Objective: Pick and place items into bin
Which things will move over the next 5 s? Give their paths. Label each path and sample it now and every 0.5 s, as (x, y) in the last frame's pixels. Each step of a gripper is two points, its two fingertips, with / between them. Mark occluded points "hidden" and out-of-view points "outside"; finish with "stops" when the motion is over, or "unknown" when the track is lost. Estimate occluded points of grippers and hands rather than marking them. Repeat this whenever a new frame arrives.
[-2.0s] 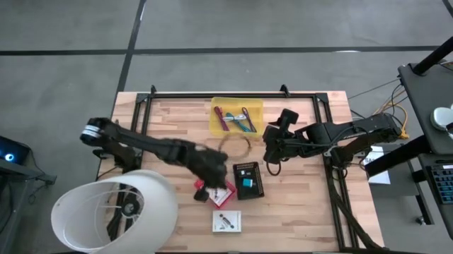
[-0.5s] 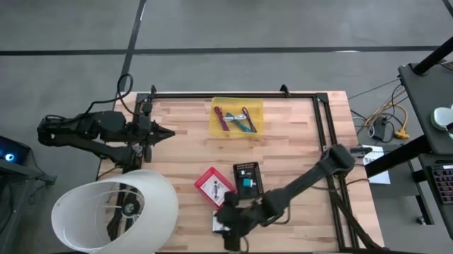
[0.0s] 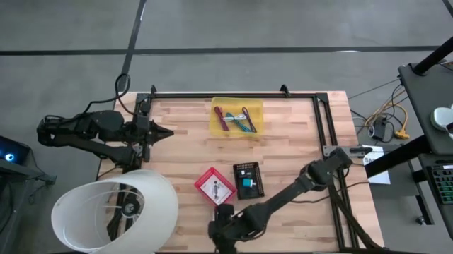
white product box: hidden (226, 221) (226, 221) (226, 221) (226, 221) (226, 221) (226, 221) (214, 214) (212, 188) stops
robot's left gripper: (174, 131)/(174, 131) (172, 130)/(172, 130) (169, 128)/(169, 128) (165, 126)/(165, 126) (166, 127)/(166, 127) (165, 126)/(165, 126) (165, 126)/(165, 126) (165, 126)/(165, 126) (164, 126)/(164, 126) (158, 123)/(158, 123) (156, 123)/(156, 123)
robot's right gripper: (216, 241)/(215, 228) (220, 240)/(220, 226) (220, 240)/(220, 228) (223, 241)/(223, 229) (223, 239)/(223, 229) (224, 235)/(224, 230) (224, 233)/(224, 233) (205, 224)/(205, 224) (201, 190)/(201, 190) (207, 187)/(208, 186) (201, 183)/(204, 178)

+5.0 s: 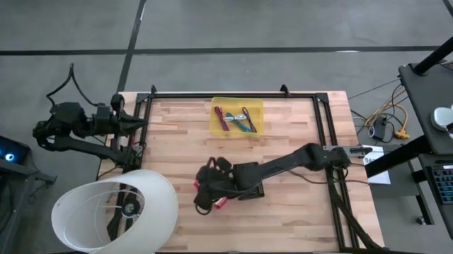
robot's left gripper: (156, 123)/(156, 123) (142, 117)/(142, 117) (137, 111)/(137, 111) (164, 125)/(164, 125) (176, 131)/(176, 131) (181, 136)/(181, 136) (179, 142)/(179, 142) stops
robot's right gripper: (201, 183)/(204, 178) (205, 158)/(205, 158) (238, 139)/(238, 139) (268, 140)/(268, 140) (280, 141)/(280, 141) (280, 146)/(280, 146) (280, 149)/(280, 149) stops

